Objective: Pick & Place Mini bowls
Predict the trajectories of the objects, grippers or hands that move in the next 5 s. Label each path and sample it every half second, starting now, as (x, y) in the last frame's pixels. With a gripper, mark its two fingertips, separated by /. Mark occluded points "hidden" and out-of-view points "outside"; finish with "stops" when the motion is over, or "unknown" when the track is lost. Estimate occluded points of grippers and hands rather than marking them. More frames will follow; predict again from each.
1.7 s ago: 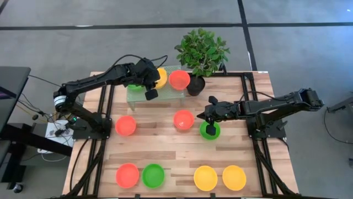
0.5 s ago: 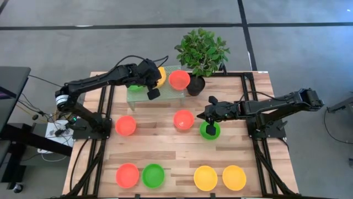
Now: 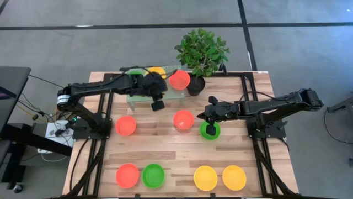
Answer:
green mini bowl: (153, 176) (153, 176) (153, 176) (153, 176) (153, 176) (153, 176) (158, 159) (147, 109) (137, 83) (136, 79) (137, 79)
robot's left gripper: (164, 92)/(164, 95) (166, 132)/(165, 135) (155, 152)/(155, 154) (155, 160)/(155, 163) (154, 163)/(154, 168) (153, 163)/(153, 167) (158, 151)/(158, 151) (142, 97)/(142, 97) (125, 74)/(125, 74) (127, 77)/(127, 77) (127, 77)/(128, 77)

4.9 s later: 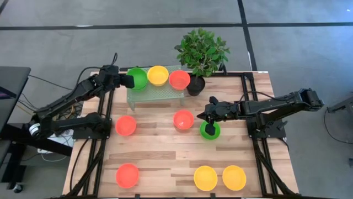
red mini bowl: (184, 120) (184, 120) (184, 120) (184, 120) (184, 120) (184, 120) (184, 120) (184, 120) (184, 119) (188, 118) (184, 101)
robot's left gripper: (126, 76)/(127, 76) (128, 78)/(130, 78) (131, 70)/(132, 71) (150, 104)/(150, 106) (160, 124)/(159, 126) stops
robot's right gripper: (197, 117)/(197, 117) (197, 117)/(197, 117) (197, 117)/(197, 117) (197, 117)/(197, 117) (191, 115)/(191, 115) (176, 128)/(176, 128) (182, 135)/(181, 131) (183, 132)/(183, 126) (185, 129)/(185, 125) (187, 128)/(187, 128) (182, 119)/(182, 119)

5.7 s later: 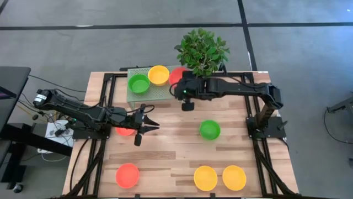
yellow mini bowl: (206, 178) (206, 178) (206, 178) (206, 178) (206, 178) (206, 178) (206, 178) (199, 170) (182, 144) (183, 135) (183, 134)
robot's left gripper: (160, 125)/(159, 128) (160, 125)/(159, 128) (160, 125)/(159, 128) (159, 125)/(159, 128) (159, 126)/(159, 128) (159, 126)/(159, 128) (160, 125)/(159, 128) (159, 129)/(159, 132) (165, 145)/(163, 148) (175, 140)/(174, 143) (176, 138)/(175, 141)
robot's right gripper: (180, 90)/(180, 90) (179, 89)/(179, 89) (177, 91)/(177, 87) (182, 107)/(182, 103) (202, 150)/(201, 147) (207, 167)/(207, 164) (207, 167)/(207, 163) (202, 162)/(202, 162) (184, 134)/(184, 134) (187, 124)/(187, 124) (186, 124)/(186, 124)

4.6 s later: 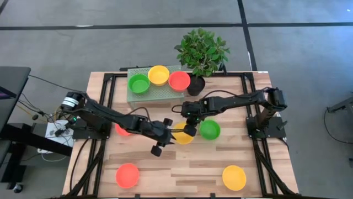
yellow mini bowl: (183, 133) (183, 134) (183, 134) (180, 133) (174, 142) (168, 116) (162, 90) (157, 70) (157, 73) stops
robot's left gripper: (176, 140)/(174, 143) (176, 139)/(175, 142) (176, 140)/(174, 142) (174, 142)/(174, 142) (170, 152)/(170, 152) (165, 128)/(165, 128) (158, 83)/(158, 83) (161, 79)/(161, 80) (161, 81)/(161, 81) (158, 81)/(159, 83) (158, 81)/(159, 84)
robot's right gripper: (186, 123)/(186, 123) (186, 124)/(186, 124) (184, 126)/(185, 125) (183, 124)/(183, 123) (184, 132)/(184, 129) (197, 126)/(197, 124) (198, 111)/(198, 110) stops

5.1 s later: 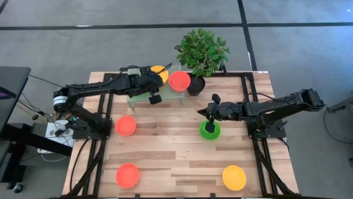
red mini bowl: (126, 125) (126, 125) (126, 125) (126, 125) (134, 129) (143, 128) (153, 126) (162, 124) (169, 119) (176, 111) (181, 98)
robot's left gripper: (159, 82)/(159, 84) (161, 101)/(162, 104) (137, 136)/(138, 138) (126, 134)/(128, 137) (132, 138)/(132, 138) (151, 133)/(151, 133) (156, 134)/(156, 135) (159, 135)/(159, 135) (163, 132)/(163, 135) (163, 128)/(164, 132) (164, 125)/(164, 125)
robot's right gripper: (197, 112)/(197, 112) (197, 112)/(197, 112) (197, 117)/(197, 117) (193, 117)/(193, 116) (188, 126)/(188, 122) (174, 137)/(173, 132) (164, 134)/(162, 129) (165, 134)/(163, 130) (166, 130)/(166, 130) (178, 122)/(178, 122) (181, 109)/(181, 109)

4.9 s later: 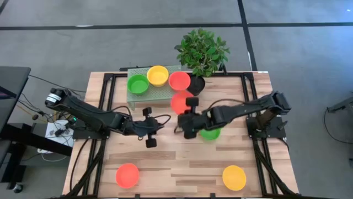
red mini bowl: (182, 102) (178, 86) (179, 76) (179, 77) (179, 79) stops
green mini bowl: (210, 130) (210, 130) (210, 130) (210, 130) (210, 130) (210, 130) (210, 130) (210, 130) (208, 125) (207, 123) (207, 121)
robot's right gripper: (181, 114)/(181, 114) (176, 96)/(176, 96) (176, 87)/(176, 87) (177, 86)/(177, 85) (176, 88)/(176, 87) (175, 94)/(175, 91) (190, 122)/(189, 119) (209, 140)/(209, 137) (211, 142)/(211, 139) (207, 136)/(207, 133) (208, 132)/(208, 130)

